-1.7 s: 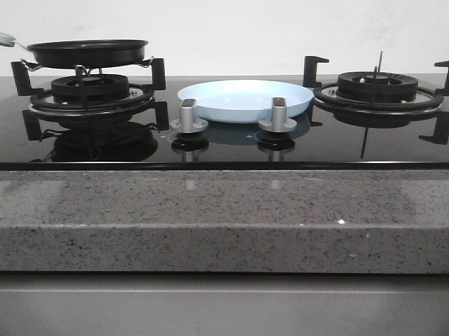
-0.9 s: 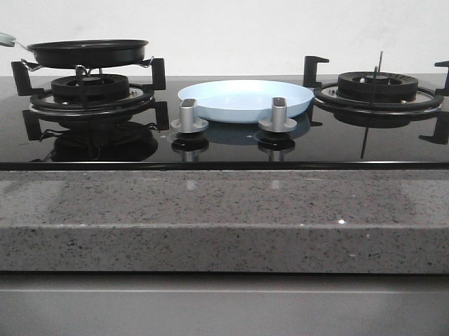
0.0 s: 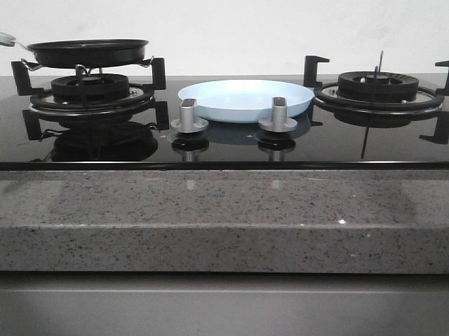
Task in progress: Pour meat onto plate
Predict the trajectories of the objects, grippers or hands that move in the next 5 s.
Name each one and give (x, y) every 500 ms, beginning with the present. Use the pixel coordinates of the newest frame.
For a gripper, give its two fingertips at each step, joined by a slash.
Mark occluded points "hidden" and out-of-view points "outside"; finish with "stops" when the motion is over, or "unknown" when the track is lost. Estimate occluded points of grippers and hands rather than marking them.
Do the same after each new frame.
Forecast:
light blue plate: (246, 101) (246, 101) (246, 101) (246, 101) (246, 101) (246, 101) (246, 101) (244, 100) (238, 71) (236, 61) (238, 85)
robot's right gripper: outside outside outside outside (325, 23)/(361, 26) (283, 74)/(312, 78) (283, 92)/(305, 95) (290, 90)/(292, 91) (297, 41)/(298, 41) (295, 62)/(297, 63) (299, 69)/(301, 70)

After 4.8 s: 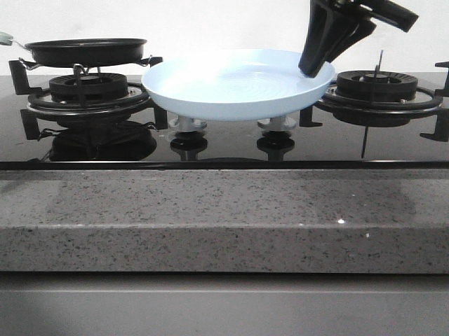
black frying pan: (85, 53) (85, 53) (85, 53) (85, 53) (85, 53) (85, 53) (85, 52) (83, 35) (91, 5) (140, 1) (166, 3)

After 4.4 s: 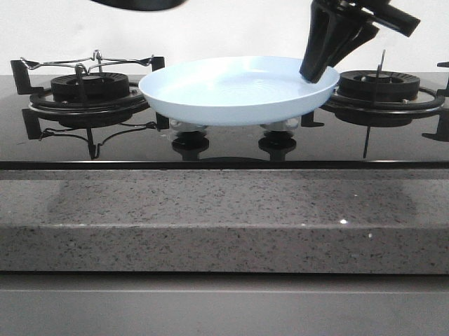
black frying pan: (135, 1) (161, 3) (187, 5) (212, 7) (207, 6) (171, 2) (127, 0) (99, 25) (80, 46) (81, 52) (81, 52)
brown meat pieces: hidden hidden hidden (219, 48) (229, 94) stops

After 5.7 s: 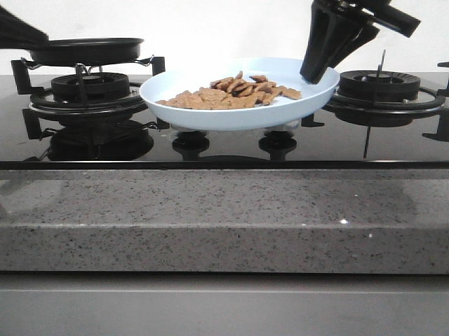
light blue plate: (239, 94) (239, 94) (239, 93) (238, 91) (232, 74) (229, 74) (227, 98) (227, 102) stops
brown meat pieces: (229, 95) (229, 95) (228, 95) (226, 93) (221, 77) (220, 78) (220, 99) (221, 103) stops
robot's left gripper: (16, 58)/(16, 58) outside outside outside stops
robot's right gripper: (300, 73)/(302, 73) (300, 73)/(302, 73) (300, 73)/(302, 73) (299, 70)/(301, 71) (293, 58)/(295, 58) (283, 65)/(284, 66) (280, 74)/(288, 77) (288, 59)/(291, 60) (310, 7)/(310, 7) outside outside

